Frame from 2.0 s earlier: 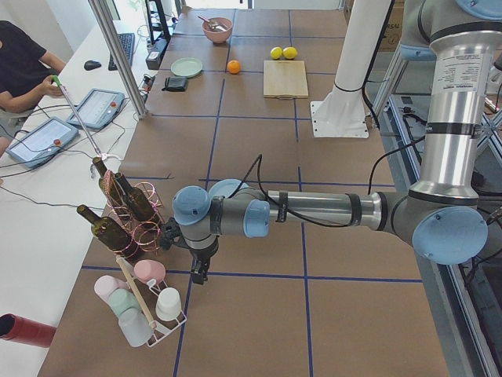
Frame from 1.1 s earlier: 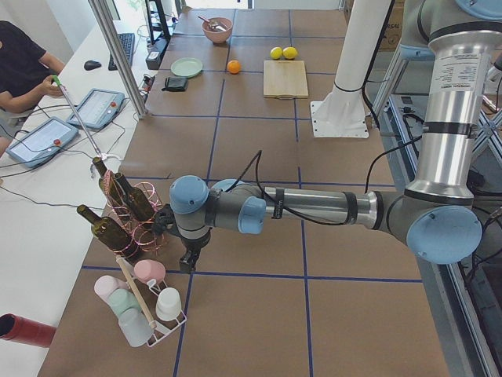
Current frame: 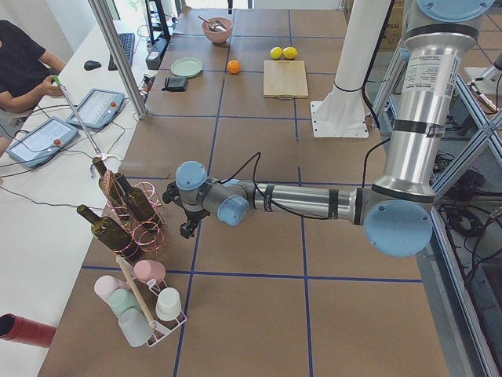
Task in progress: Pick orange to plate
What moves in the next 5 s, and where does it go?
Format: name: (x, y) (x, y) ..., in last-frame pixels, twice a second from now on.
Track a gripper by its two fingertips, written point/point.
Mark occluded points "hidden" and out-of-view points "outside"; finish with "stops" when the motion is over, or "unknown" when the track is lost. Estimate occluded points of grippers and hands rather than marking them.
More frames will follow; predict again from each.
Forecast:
light blue plate: (229, 198) (229, 198) (229, 198) (229, 198) (229, 198) (229, 198) (230, 194) (234, 182) (233, 168) (227, 147) (232, 123)
robot's left gripper: (193, 234)/(208, 215) (203, 228)/(212, 208) (211, 225)/(217, 206) (216, 224)/(221, 207) (217, 225)/(222, 209) (218, 222)/(222, 211) (219, 217)/(221, 211) (222, 206)/(222, 205) (226, 188)/(226, 187) (216, 156)/(216, 156) (233, 125)/(233, 125)
robot's right gripper: (229, 13)/(228, 7) (225, 17)/(226, 11) (223, 18)/(224, 13) (223, 18)/(224, 13) (223, 18)/(224, 13) (223, 18)/(224, 13) (223, 18)/(224, 13) (223, 18)/(224, 13) (223, 18)/(224, 13) (222, 25)/(224, 20) (225, 36)/(228, 30)

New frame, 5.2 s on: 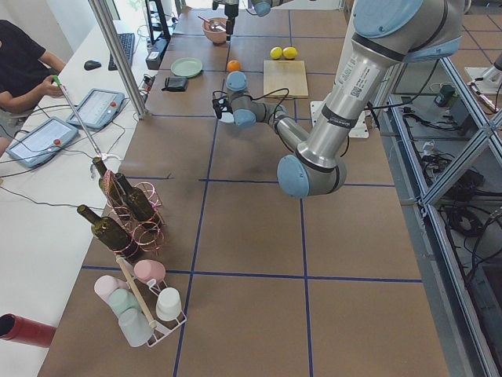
robot's left gripper: (237, 122)/(237, 122) (237, 123)/(237, 123) (236, 125)/(232, 113) (233, 123)/(227, 106) (231, 122)/(226, 105) (233, 123)/(228, 105) (233, 123)/(228, 106) (233, 123)/(228, 105) (231, 124)/(225, 106) (226, 127)/(222, 109) (216, 128)/(215, 110)
robot's right gripper: (227, 40)/(230, 34) (228, 43)/(231, 37) (230, 47)/(232, 40) (234, 57)/(235, 49) (233, 64)/(235, 55) (232, 67)/(233, 57) (231, 69)/(232, 59) (231, 69)/(232, 59) (231, 70)/(232, 60) (231, 69)/(232, 62) (229, 63)/(230, 56)

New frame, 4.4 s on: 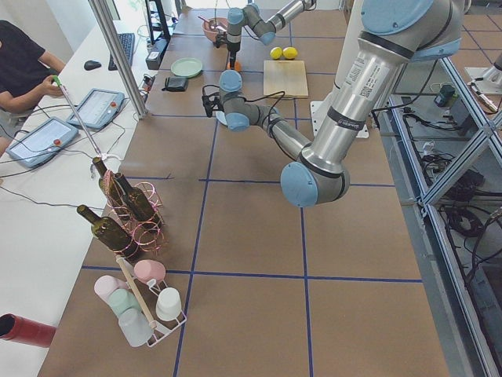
orange: (234, 67) (233, 61) (232, 62) (231, 76) (230, 90) (229, 103) (230, 105) (231, 108) stops
robot's left gripper: (227, 126)/(222, 109) (220, 128)/(217, 110) (205, 141)/(211, 123) (193, 154)/(200, 136) (193, 175)/(201, 157) (185, 189)/(195, 171) (183, 201)/(194, 182) (181, 206)/(193, 188) (178, 224)/(193, 205) (191, 247)/(206, 224) (205, 254)/(218, 229)
robot's right gripper: (231, 70)/(232, 62) (230, 65)/(230, 58) (228, 59)/(229, 54) (231, 74)/(232, 69) (230, 95)/(231, 88) (228, 108)/(228, 100) (229, 112)/(230, 102) (229, 105)/(230, 94) (222, 66)/(223, 55) (223, 32)/(222, 23) (233, 13)/(231, 5)

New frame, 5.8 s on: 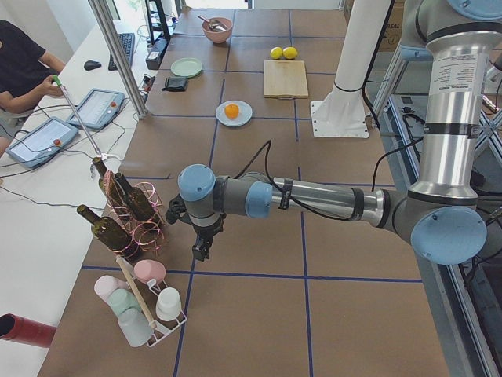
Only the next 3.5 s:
robot's left gripper: (207, 256)/(220, 231) (210, 268)/(222, 241) (211, 276)/(222, 249) stops

